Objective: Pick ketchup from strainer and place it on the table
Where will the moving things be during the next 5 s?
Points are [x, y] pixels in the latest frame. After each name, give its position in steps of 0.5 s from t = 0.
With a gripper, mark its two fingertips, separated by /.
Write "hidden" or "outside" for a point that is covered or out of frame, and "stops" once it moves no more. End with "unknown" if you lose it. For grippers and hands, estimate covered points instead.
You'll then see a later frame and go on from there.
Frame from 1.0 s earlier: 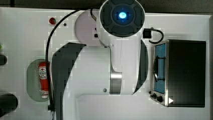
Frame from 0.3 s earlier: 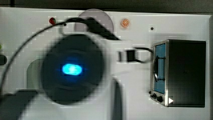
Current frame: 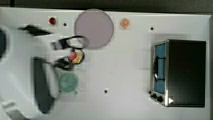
red ketchup bottle: hidden [45, 79] [45, 79] [46, 79] [46, 79] [44, 78] [36, 74] [31, 69] [68, 51] hidden [120, 60]
gripper: [67, 65]/[46, 56] [32, 85]/[13, 85] [35, 79]/[17, 80] [49, 76]/[35, 77] [51, 79]/[38, 79] [49, 77]/[39, 77] [37, 74]/[25, 72] [35, 69]/[22, 67] [73, 51]/[62, 47] [123, 48]/[112, 42] [124, 64]/[115, 59]

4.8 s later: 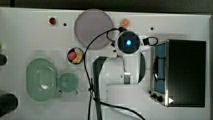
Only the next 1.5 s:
red ketchup bottle: [120, 60] hidden [108, 71] [108, 71]
gripper: [129, 55]/[119, 49] [118, 72]/[109, 68] [117, 72]/[104, 67] [123, 65]/[109, 58]

